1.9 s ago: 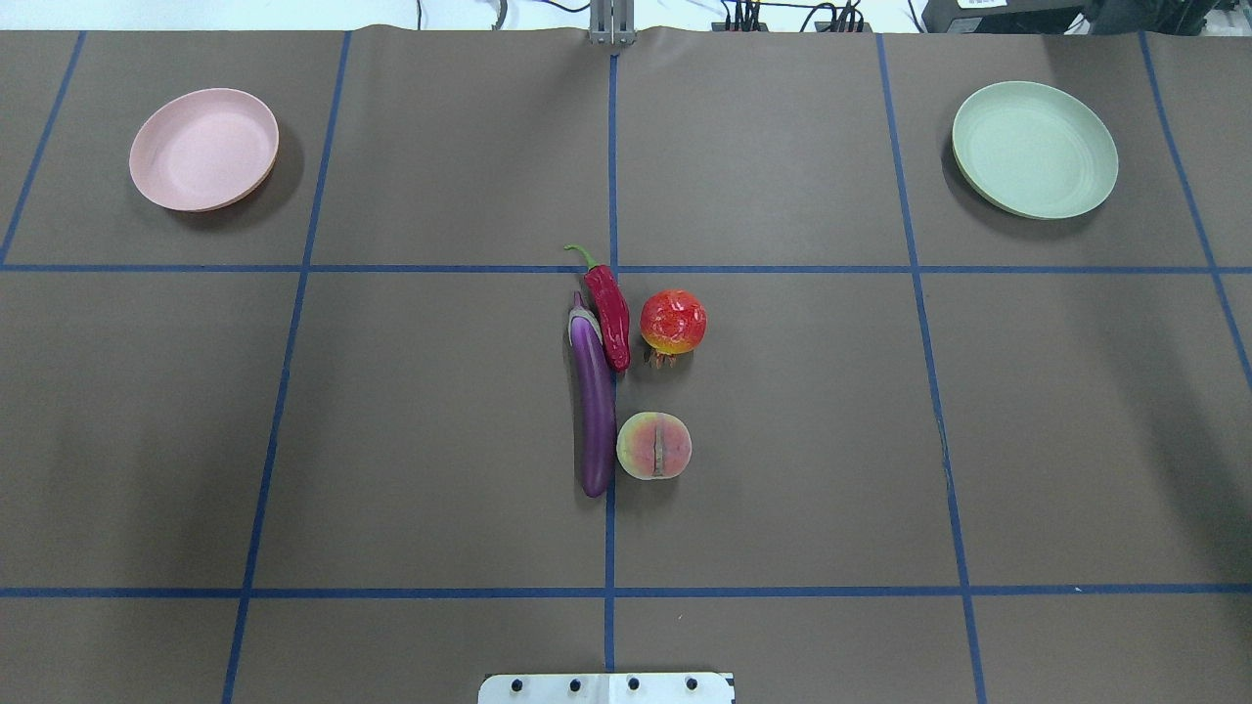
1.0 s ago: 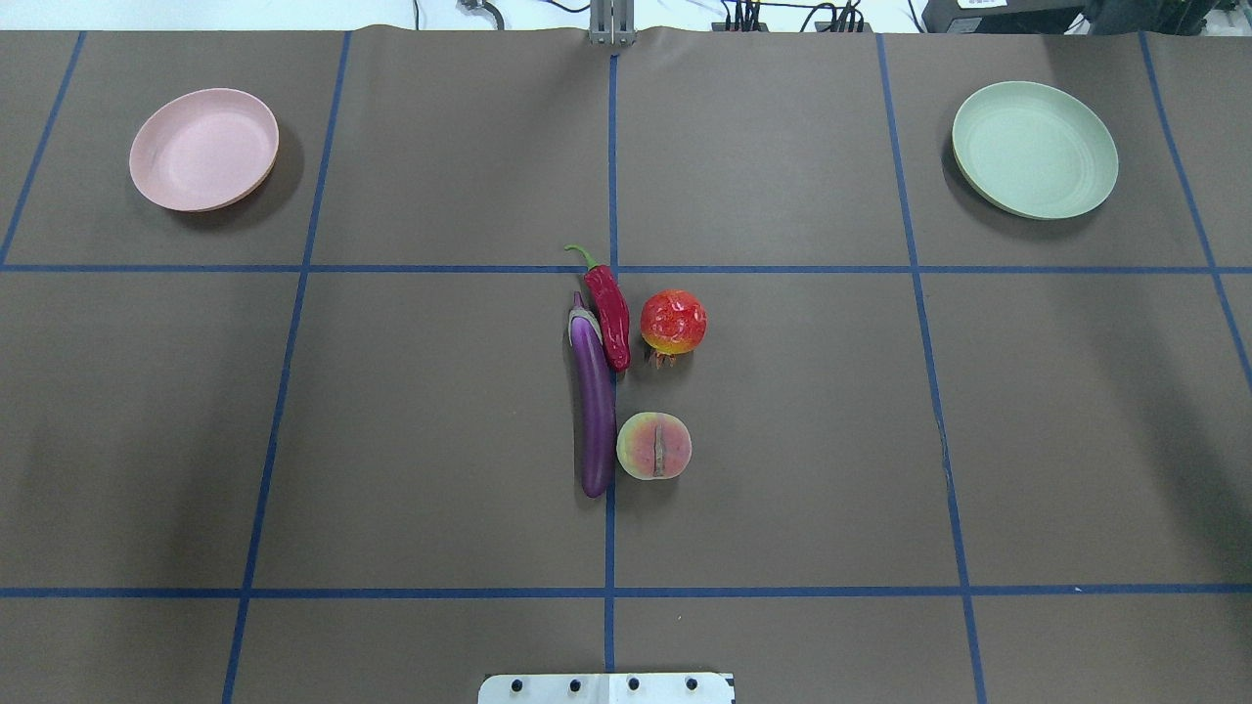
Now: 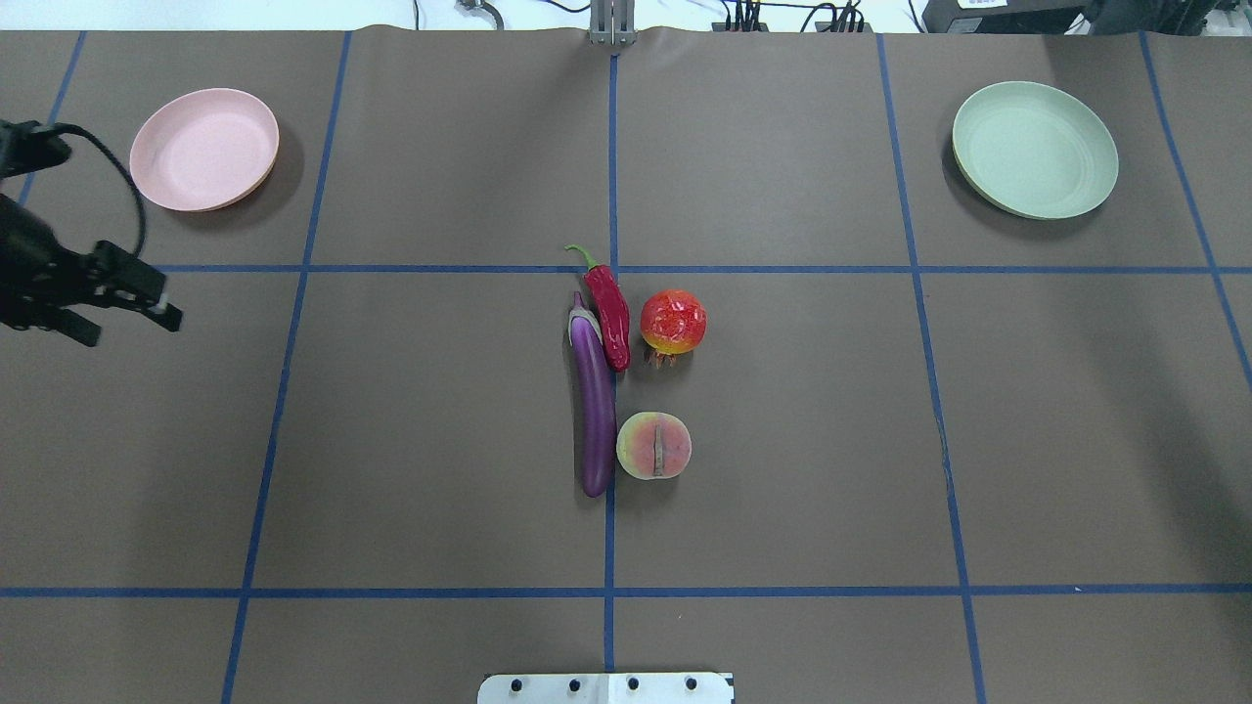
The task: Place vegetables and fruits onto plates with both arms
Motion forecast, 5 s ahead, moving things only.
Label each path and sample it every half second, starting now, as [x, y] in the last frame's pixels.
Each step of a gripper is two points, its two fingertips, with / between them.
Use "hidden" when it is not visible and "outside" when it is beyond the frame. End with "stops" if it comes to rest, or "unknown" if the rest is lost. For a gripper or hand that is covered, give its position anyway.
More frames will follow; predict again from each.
purple eggplant: [591, 399] [591, 399] [591, 399] [591, 399] [593, 397] [596, 395] [583, 359] [357, 242] [201, 163] [171, 131] [175, 108]
robot's left gripper: [84, 338]/[162, 325] [385, 384]/[462, 384] [511, 411]/[585, 410] [538, 407]/[611, 405] [549, 399]/[618, 395] [576, 397]/[620, 392] [539, 330]/[567, 323] [336, 235]/[363, 230] [172, 156]/[199, 152] [154, 128]/[182, 124] [160, 104]/[188, 100]
robot's right gripper: outside outside outside outside outside outside outside [1122, 279]/[1180, 268] [836, 300]/[905, 309] [687, 314]/[757, 330] [656, 303]/[725, 320]

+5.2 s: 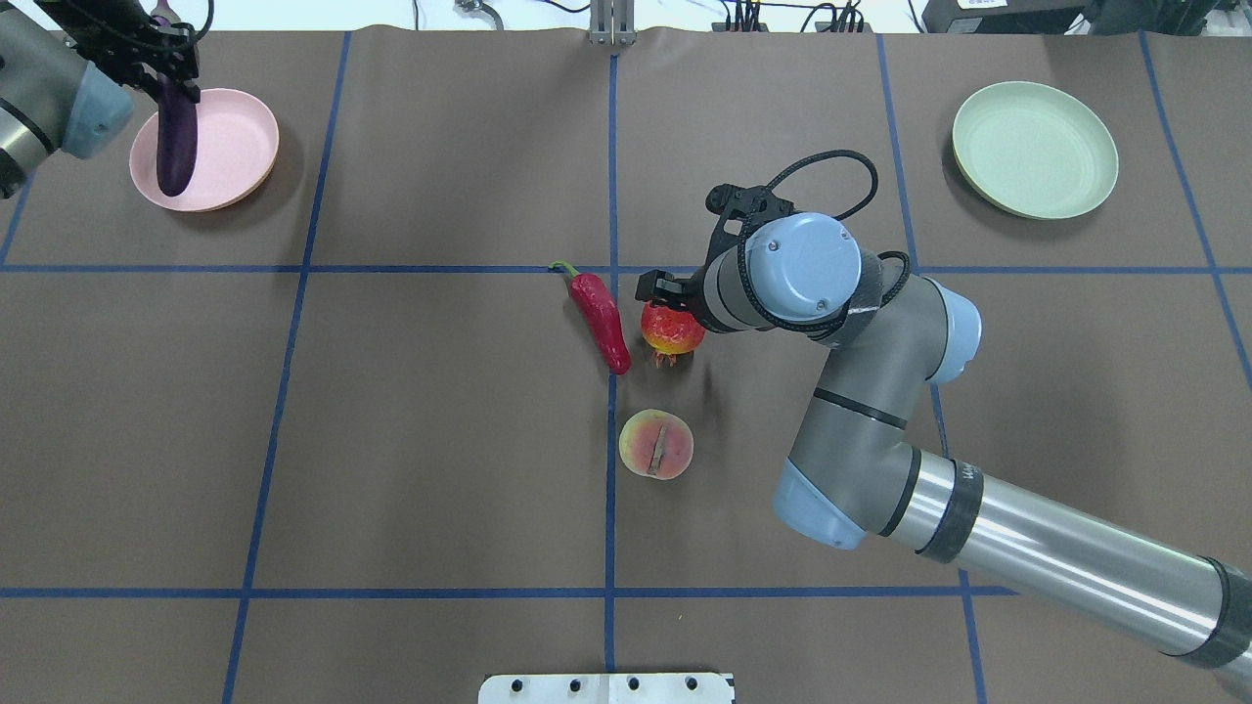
purple eggplant: [176, 100] [176, 100] [179, 120] [182, 140] [186, 156] [194, 153] stops
red chili pepper: [599, 317] [599, 317] [599, 317] [599, 317] [599, 317] [599, 317] [599, 317] [599, 317] [599, 317] [599, 317] [596, 285]
red pomegranate: [673, 323] [673, 323] [708, 276] [744, 227] [802, 176] [948, 116] [1014, 103] [1069, 106] [1076, 121] [1068, 130] [1063, 132]
robot's left gripper: [160, 103]/[189, 100] [162, 103]/[190, 100] [156, 113]/[185, 110] [155, 141]/[184, 140] [159, 148]/[199, 147] [190, 105]/[264, 99] [348, 158]/[417, 136] [514, 258]/[576, 223] [565, 318]/[625, 284] [575, 337]/[626, 310] [590, 311]/[609, 301]
robot's right gripper: [652, 302]/[720, 319] [638, 302]/[705, 319] [638, 313]/[698, 329] [645, 284]/[704, 301] [773, 154]/[832, 170] [914, 106]/[973, 117] [1005, 87]/[1066, 96] [1036, 108]/[1097, 116] [1044, 118]/[1114, 125] [1030, 104]/[1100, 112] [1008, 105]/[1081, 117]

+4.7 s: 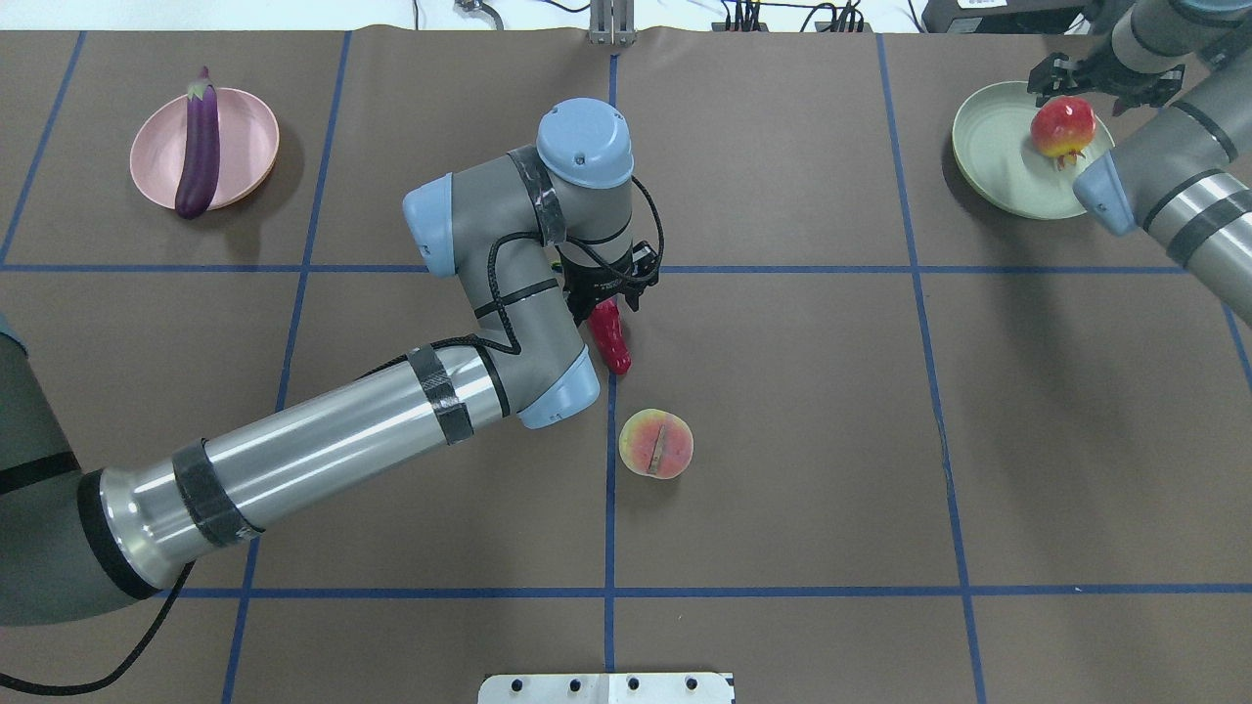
red chili pepper: [599, 317] [595, 270] [449, 155] [287, 119] [231, 120] [235, 130] stops
robot's left gripper: [583, 336]/[618, 317] [582, 281]/[601, 271] [457, 175]/[478, 166] [283, 133]/[305, 130] [215, 130]/[238, 129] [190, 131]/[227, 132] [175, 123]/[249, 123] [193, 124]/[266, 123] [213, 123]/[286, 118] [210, 145]/[285, 134] [204, 147]/[283, 134]
robot's right gripper: [1022, 103]/[1092, 112] [999, 120]/[1071, 135] [882, 204]/[952, 231] [806, 274]/[878, 304] [758, 339]/[831, 367] [730, 386]/[803, 413] [701, 436]/[775, 459] [660, 444]/[735, 466] [635, 441]/[708, 463] [626, 435]/[698, 458] [623, 429]/[693, 451]

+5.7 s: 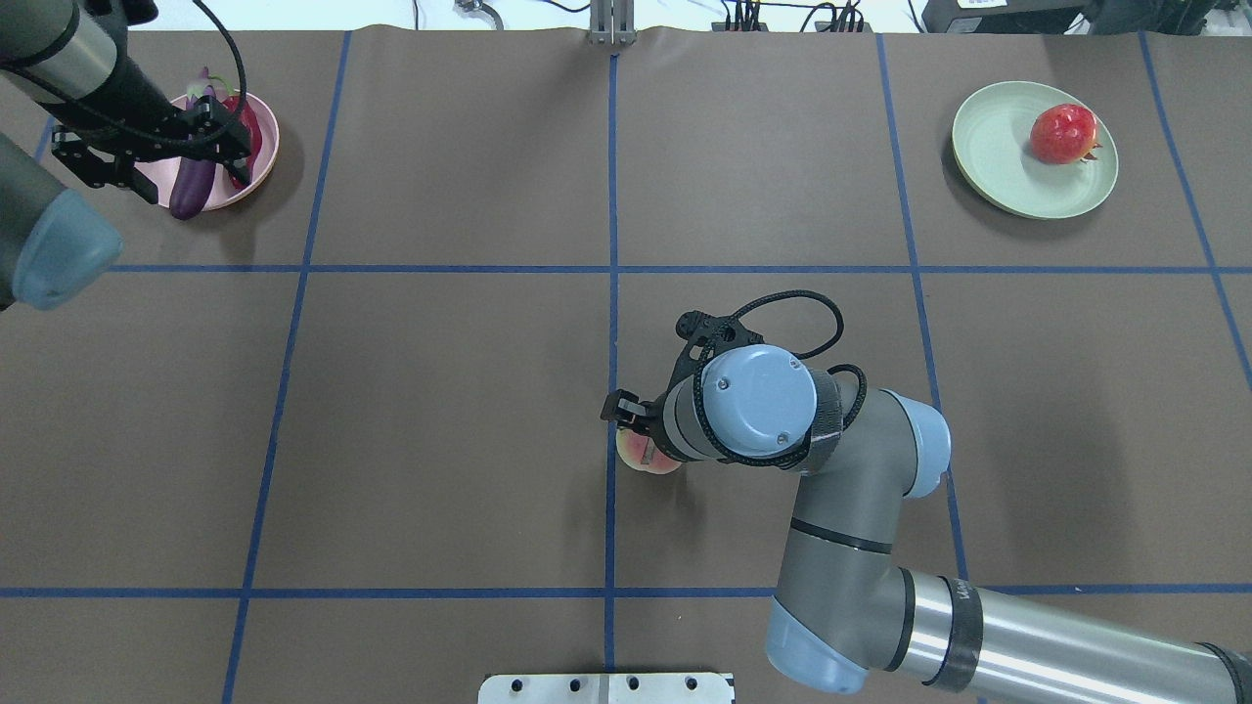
pink and yellow peach: [651, 440] [653, 405] [731, 297] [883, 169] [985, 137] [1016, 146] [1022, 149] [1032, 153] [1043, 159] stops
robot's left gripper: [157, 194]/[243, 178] [147, 204]/[233, 187] [91, 234]/[180, 225] outside/[62, 278] outside/[9, 297] outside/[11, 292] outside/[14, 291] outside/[9, 290] outside outside outside
robot's right gripper: [621, 425]/[687, 448] [610, 406]/[671, 431] [681, 284]/[743, 315] [852, 152]/[919, 164] [958, 133]/[1022, 137] [978, 147]/[1039, 151] [998, 136]/[1069, 141] [1057, 88]/[1130, 100] [1184, 125]/outside outside outside

